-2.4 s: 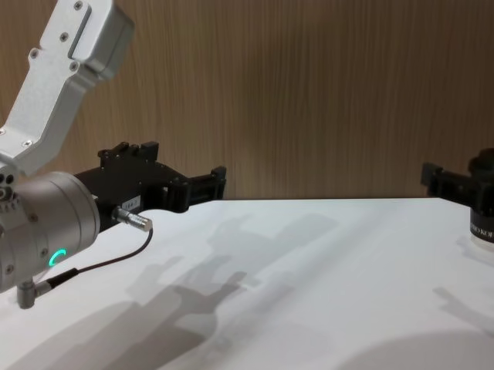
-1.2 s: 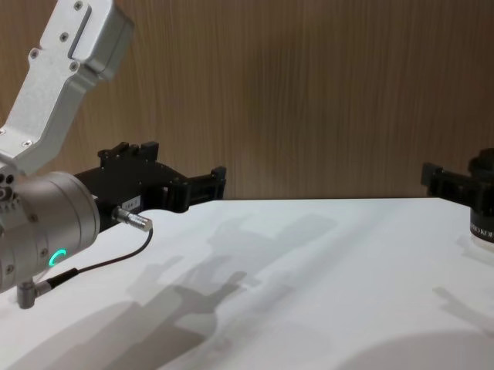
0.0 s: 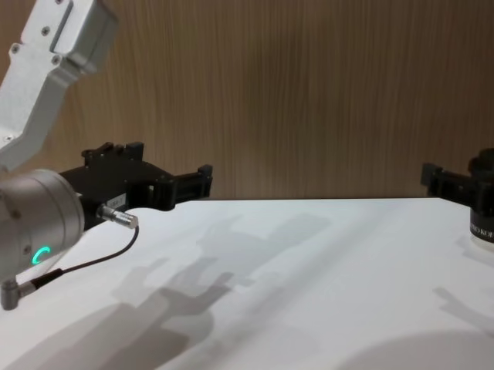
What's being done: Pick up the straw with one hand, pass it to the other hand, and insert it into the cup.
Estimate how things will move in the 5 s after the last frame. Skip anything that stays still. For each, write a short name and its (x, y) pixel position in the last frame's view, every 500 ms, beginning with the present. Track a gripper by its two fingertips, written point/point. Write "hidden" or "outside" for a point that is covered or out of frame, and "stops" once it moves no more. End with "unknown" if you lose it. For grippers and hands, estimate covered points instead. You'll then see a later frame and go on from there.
left gripper: (138, 149)/(207, 173) (117, 168)/(186, 190) (75, 187)/(150, 205) (19, 197)/(101, 213) (7, 229)/(67, 244) (0, 249)/(48, 263) (0, 251)/(50, 265) (0, 251)/(57, 262) (0, 252)/(49, 262) (0, 256)/(47, 265) (0, 265)/(52, 274)

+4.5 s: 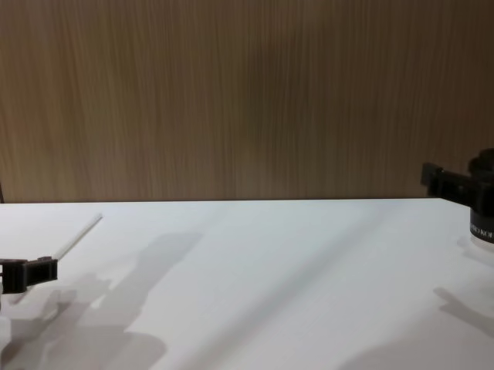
white straw: (59, 257) (59, 257) (59, 257) (59, 257) (59, 257) (59, 256) (59, 254) (59, 252) (74, 235) (109, 178) (165, 111)
left gripper: (0, 256)/(47, 265) (0, 265)/(52, 274) (0, 271)/(62, 278) (0, 269)/(71, 277) (5, 271)/(66, 278) (19, 273)/(52, 278) (33, 276)/(40, 277) (33, 276)/(40, 277) (48, 260)/(55, 261) (74, 204)/(82, 207) (120, 144)/(127, 151)

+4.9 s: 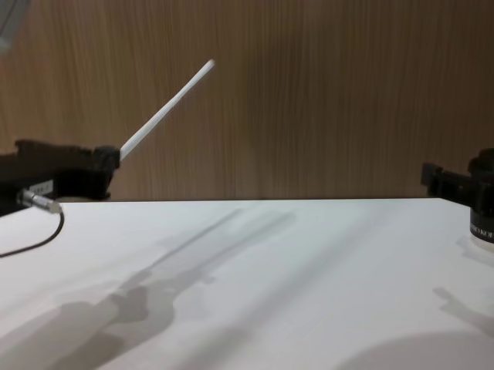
white straw: (154, 122) (211, 70) (250, 45) (269, 33) (274, 29) stops
left gripper: (110, 153)/(118, 160) (157, 108)/(164, 115) (193, 83)/(200, 90) (211, 71)/(218, 78) (217, 67)/(224, 74) stops
right gripper: (426, 173)/(475, 168) (426, 173)/(475, 168) (426, 173)/(475, 168) (426, 173)/(475, 168) (425, 160)/(475, 162) (421, 127)/(474, 141) (412, 86)/(460, 119) (394, 43)/(431, 93) (372, 19)/(403, 77) (359, 11)/(387, 64) (345, 4)/(372, 50)

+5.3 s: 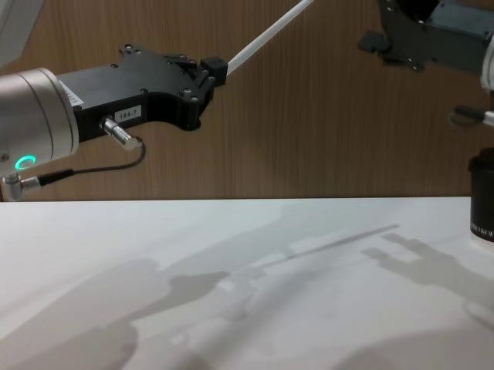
white straw: (275, 29) (275, 29) (275, 29) (275, 29) (275, 29) (276, 29) (278, 30) (285, 31) (299, 28) (337, 29) (393, 11)
left gripper: (218, 66)/(225, 72) (218, 66)/(225, 72) (218, 66)/(225, 72) (218, 66)/(225, 72) (218, 66)/(225, 72) (218, 66)/(225, 72) (218, 65)/(227, 73) (214, 61)/(233, 76) (205, 53)/(248, 84) (196, 49)/(254, 90) (196, 49)/(254, 90)
right gripper: (337, 0)/(363, 42) (325, 0)/(349, 35) (316, 0)/(338, 23) (314, 0)/(327, 11) (315, 0)/(322, 2) (320, 0)/(324, 0) (321, 0)/(325, 0) (325, 0)/(329, 0) (334, 0)/(339, 0) (374, 0)/(378, 0) (426, 0)/(431, 0)

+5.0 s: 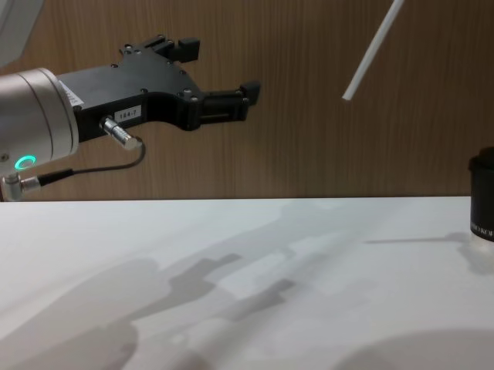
white straw: (393, 11) (444, 8) (481, 31) hidden hidden hidden hidden hidden (492, 143) (492, 143) hidden

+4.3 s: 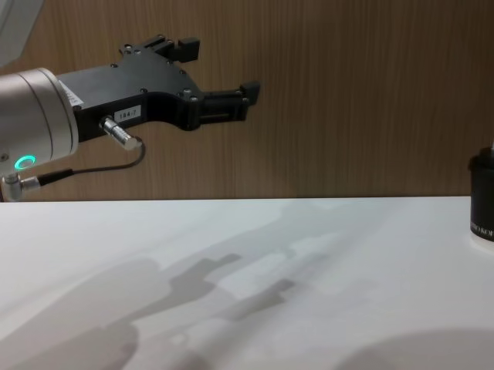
left gripper: (196, 49)/(254, 90) (196, 49)/(254, 90) (196, 49)/(254, 90) (196, 49)/(254, 90) (196, 49)/(254, 90) (196, 49)/(254, 90) (199, 49)/(258, 90) (202, 50)/(261, 90) (210, 53)/(270, 90) (223, 55)/(282, 88) (227, 57)/(286, 90)

